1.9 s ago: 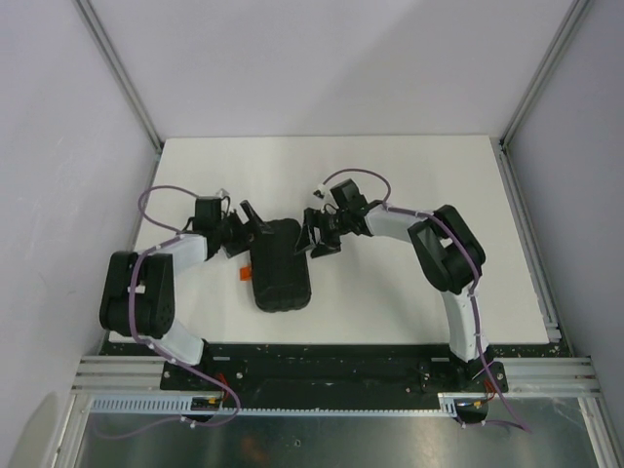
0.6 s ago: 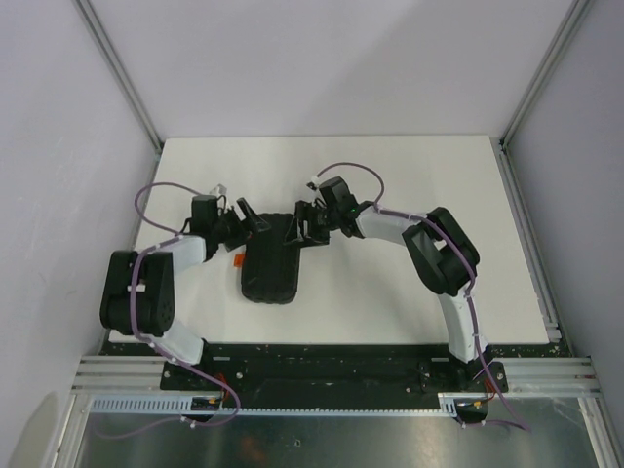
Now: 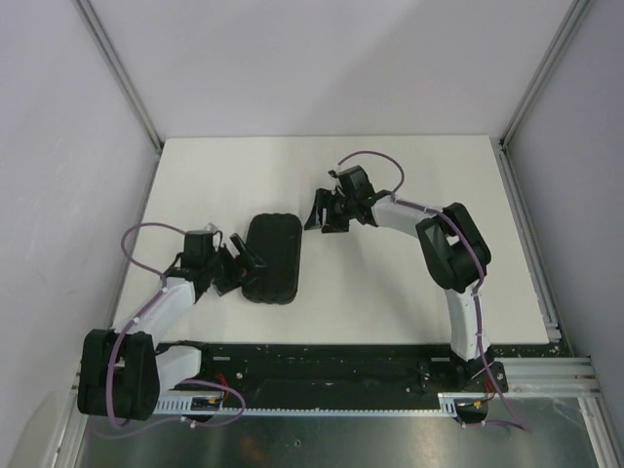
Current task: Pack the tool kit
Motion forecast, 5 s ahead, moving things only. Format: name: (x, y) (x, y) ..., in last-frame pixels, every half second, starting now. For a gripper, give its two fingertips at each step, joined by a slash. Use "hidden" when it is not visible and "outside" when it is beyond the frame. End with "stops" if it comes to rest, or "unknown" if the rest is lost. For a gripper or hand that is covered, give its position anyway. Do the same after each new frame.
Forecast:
black tool case with orange latch: (273, 258) (280, 256) (293, 251) (301, 244) (304, 241) (307, 240) (310, 239) (317, 236) (325, 234) (329, 233) (330, 232)
robot's left gripper: (242, 282)/(263, 265) (255, 282)/(273, 265) (268, 275)/(285, 260) (280, 266)/(293, 254) (286, 256)/(291, 251) (286, 256)/(292, 252) (288, 256)/(295, 252) (297, 250)/(304, 246) (308, 249)/(315, 245) (312, 249)/(320, 245) (313, 248)/(320, 245)
robot's right gripper: (306, 227)/(322, 230) (302, 229)/(320, 228) (307, 238)/(319, 236) (318, 234)/(327, 233) (324, 228)/(330, 228) (323, 227)/(332, 228) (325, 227)/(334, 229) (337, 226)/(341, 228) (344, 223)/(348, 225) stops

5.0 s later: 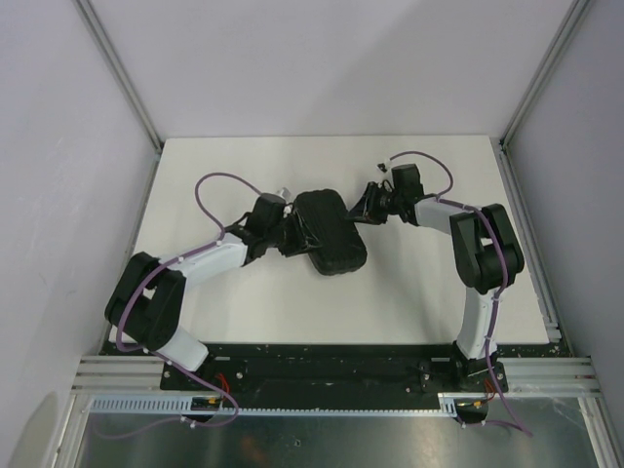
black tool case with orange latch: (331, 232) (336, 229) (347, 227) (353, 225) (348, 227) (344, 227) (338, 228) (329, 230) (323, 232) stops
robot's left gripper: (313, 247)/(320, 244) (320, 242)/(327, 238) (351, 222)/(351, 222) (358, 217)/(358, 217) (353, 220)/(354, 220) (340, 222)/(341, 222) (341, 229)/(342, 229) (338, 230)/(339, 230) (279, 228)/(303, 219) (273, 264)/(297, 251) (286, 257)/(306, 247)
robot's right gripper: (348, 221)/(351, 223) (355, 220)/(358, 222) (363, 233)/(364, 233) (362, 244)/(362, 244) (368, 252)/(372, 252) (366, 247)/(371, 247) (364, 242)/(369, 242) (361, 237)/(367, 238) stops

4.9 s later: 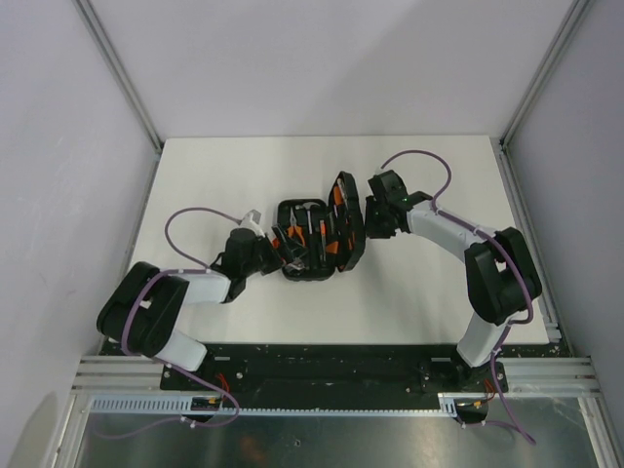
robot's left gripper: (286, 258)/(306, 248) (295, 227)/(312, 222) (297, 226)/(315, 220) (276, 248)/(296, 236) (269, 245)/(289, 233) (264, 257)/(285, 243) (283, 246)/(295, 236) (305, 222)/(314, 217) (316, 232)/(329, 225) (312, 232)/(326, 226) (309, 231)/(324, 224)
robot's right gripper: (364, 234)/(369, 235) (361, 234)/(366, 234) (353, 230)/(359, 230) (354, 230)/(359, 230) (356, 229)/(361, 230) (356, 228)/(361, 229) (353, 223)/(358, 224) (354, 234)/(359, 234) (350, 234)/(365, 233) (346, 234)/(364, 231) (343, 234)/(359, 232)

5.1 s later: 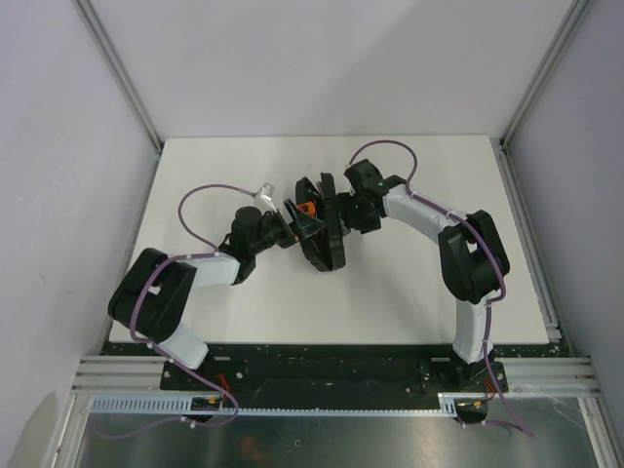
robot's left gripper: (309, 230)/(325, 222) (309, 231)/(325, 223) (310, 230)/(327, 222) (309, 231)/(326, 224) (311, 231)/(330, 223) (310, 231)/(331, 225) (307, 232)/(330, 226) (305, 231)/(329, 227) (304, 230)/(330, 230) (308, 229)/(335, 237) (308, 229)/(335, 241)
robot's right gripper: (342, 234)/(359, 232) (342, 234)/(360, 231) (344, 232)/(363, 229) (342, 232)/(360, 228) (344, 230)/(362, 224) (337, 232)/(350, 228) (334, 234)/(345, 230) (330, 236)/(342, 234) (328, 233)/(341, 231) (331, 234)/(344, 234) (331, 235)/(343, 237)

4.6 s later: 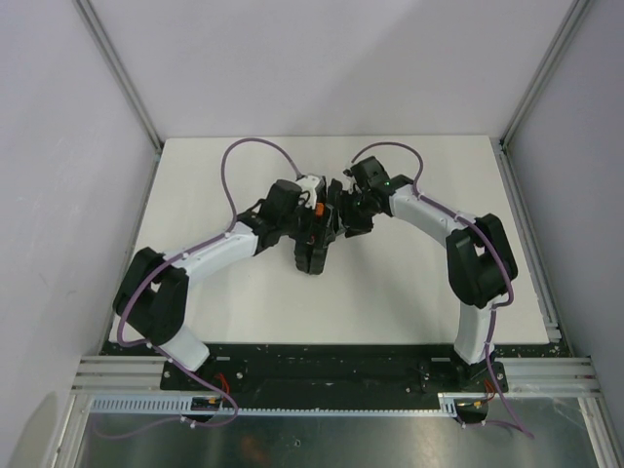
black tool case with orange latch: (319, 226) (320, 227) (325, 232) (331, 238) (331, 238) (329, 237) (326, 236) (324, 235) (324, 235) (327, 234) (330, 235)
robot's left gripper: (308, 229)/(335, 239) (307, 229)/(334, 241) (308, 234)/(332, 253) (316, 238)/(335, 263) (317, 238)/(335, 263) (316, 238)/(334, 261) (313, 236)/(333, 258) (311, 235)/(332, 256) (310, 235)/(331, 256) (309, 235)/(330, 255) (314, 235)/(333, 258)
robot's right gripper: (331, 234)/(343, 235) (331, 235)/(343, 236) (351, 211)/(363, 213) (351, 203)/(359, 204) (339, 228)/(346, 228) (335, 230)/(342, 231) (329, 226)/(340, 224) (325, 225)/(334, 223) (329, 221)/(333, 223) (332, 211)/(333, 216) (342, 205)/(349, 208)

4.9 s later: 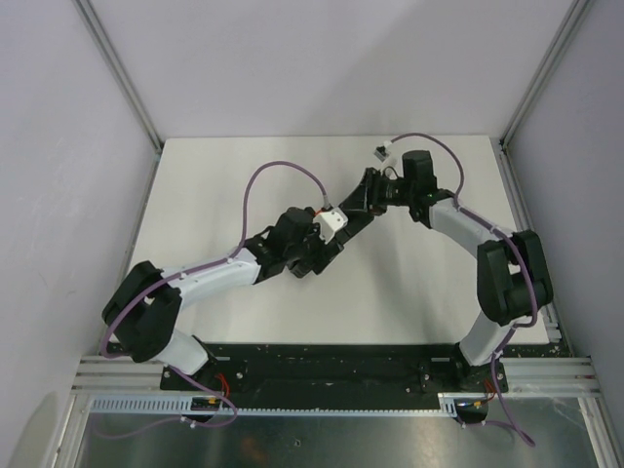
black tool case with orange latch: (330, 235) (331, 235) (332, 234) (323, 231) (309, 222) (331, 231) (336, 233) (327, 235) (326, 235) (326, 237) (338, 253)
robot's left gripper: (314, 235)/(332, 258) (315, 235)/(333, 257) (318, 237)/(335, 260) (310, 233)/(327, 253) (296, 222)/(318, 235) (319, 239)/(337, 235) (321, 247)/(334, 239) (311, 254)/(327, 244) (311, 253)/(323, 245) (307, 239)/(323, 241) (318, 246)/(330, 266)
robot's right gripper: (340, 206)/(346, 209) (362, 200)/(371, 204) (370, 201)/(388, 211) (374, 205)/(392, 218) (380, 207)/(399, 220) (379, 209)/(397, 222) (366, 217)/(387, 228) (342, 229)/(355, 235) (341, 229)/(353, 234) (366, 200)/(382, 208) (377, 191)/(388, 197)

